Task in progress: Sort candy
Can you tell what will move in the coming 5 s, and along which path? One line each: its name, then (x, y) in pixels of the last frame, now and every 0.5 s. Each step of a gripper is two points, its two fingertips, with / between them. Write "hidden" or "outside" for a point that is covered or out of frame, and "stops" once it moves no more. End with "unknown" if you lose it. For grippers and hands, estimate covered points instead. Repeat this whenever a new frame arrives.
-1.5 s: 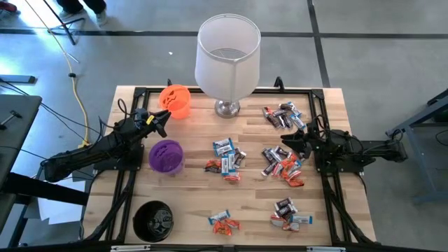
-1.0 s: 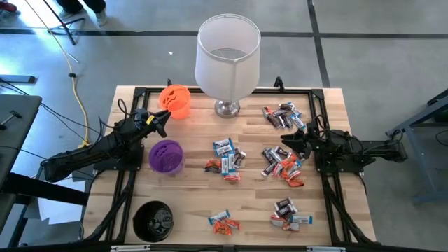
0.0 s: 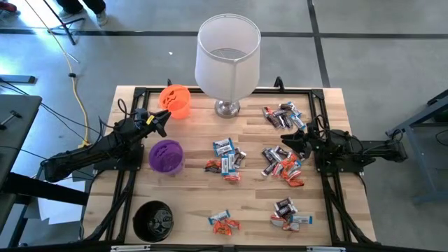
robot's left gripper: (168, 111)/(170, 113) (168, 111)/(170, 112) (171, 112)/(172, 114) (170, 112)/(172, 113) (171, 115)/(173, 116) (174, 118)/(175, 119) (174, 117)/(175, 119) (173, 116)/(174, 118) (173, 115)/(174, 117) (170, 109)/(172, 111) (184, 115)/(185, 118)
robot's right gripper: (282, 141)/(281, 137) (282, 141)/(281, 137) (282, 141)/(281, 137) (282, 141)/(281, 137) (282, 141)/(281, 137) (282, 141)/(281, 137) (282, 141)/(281, 137) (282, 140)/(281, 136) (282, 137)/(281, 135) (287, 132)/(285, 129) (271, 135)/(274, 130)

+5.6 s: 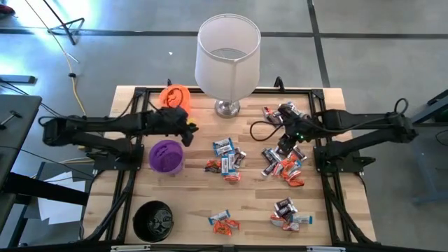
blue and white candy bar: (223, 143) (223, 143) (223, 143) (223, 143) (224, 142) (224, 143) (223, 142) (227, 140) (228, 139) (211, 126) (190, 108)
robot's left gripper: (197, 126)/(199, 129) (207, 139)/(208, 143) (219, 138)/(220, 142) (217, 138)/(218, 141) (218, 141)/(219, 144) (220, 141)/(220, 144) (218, 139)/(219, 143) (220, 142)/(221, 145) (221, 142)/(221, 142) (220, 137)/(220, 137) (188, 119)/(188, 119)
robot's right gripper: (280, 139)/(287, 133) (281, 140)/(288, 135) (288, 145)/(294, 139) stops

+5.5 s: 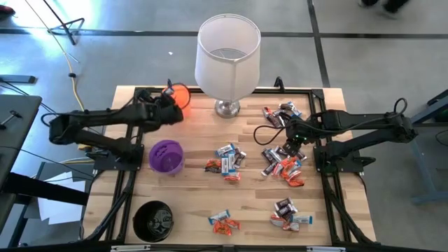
blue and white candy bar: (225, 150) (225, 150) (225, 150) (225, 150) (225, 150) (225, 150) (225, 149) (227, 148) (221, 144) (200, 122) (182, 101)
robot's left gripper: (162, 97)/(162, 97) (169, 93)/(169, 93) (170, 95)/(172, 97) (198, 130)/(199, 133) (211, 148)/(212, 151) (219, 144)/(220, 147) (221, 147)/(221, 151) (220, 149)/(221, 152) (219, 151)/(219, 151) (201, 128)/(201, 128) (175, 101)/(175, 101)

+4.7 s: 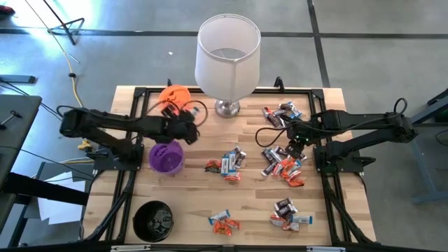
blue and white candy bar: (191, 113) hidden hidden hidden (177, 106) stops
robot's left gripper: (187, 117)/(187, 117) (170, 97)/(170, 97) (170, 95)/(171, 96) (189, 112)/(191, 114) (207, 147)/(208, 150) (221, 162)/(222, 165) (221, 159)/(222, 162) (225, 160)/(226, 163) (225, 161)/(226, 164) (223, 162)/(225, 165) (222, 163)/(224, 165)

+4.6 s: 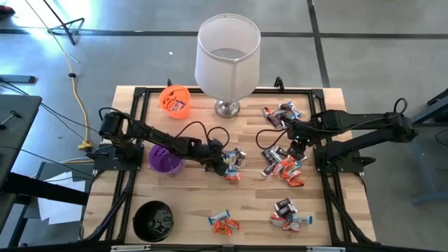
blue and white candy bar: (225, 165) (227, 166) (227, 166) (228, 170) (228, 172) (229, 171) (230, 171) (228, 167) (217, 154) (211, 146) hidden
robot's left gripper: (222, 162)/(224, 164) (221, 163)/(224, 165) (218, 162)/(221, 164) (223, 166)/(226, 169) (223, 167)/(226, 169) (224, 170)/(227, 173) (225, 168)/(228, 171) (227, 170)/(228, 170) (228, 165)/(228, 165) (197, 133)/(197, 133) (179, 106)/(179, 106)

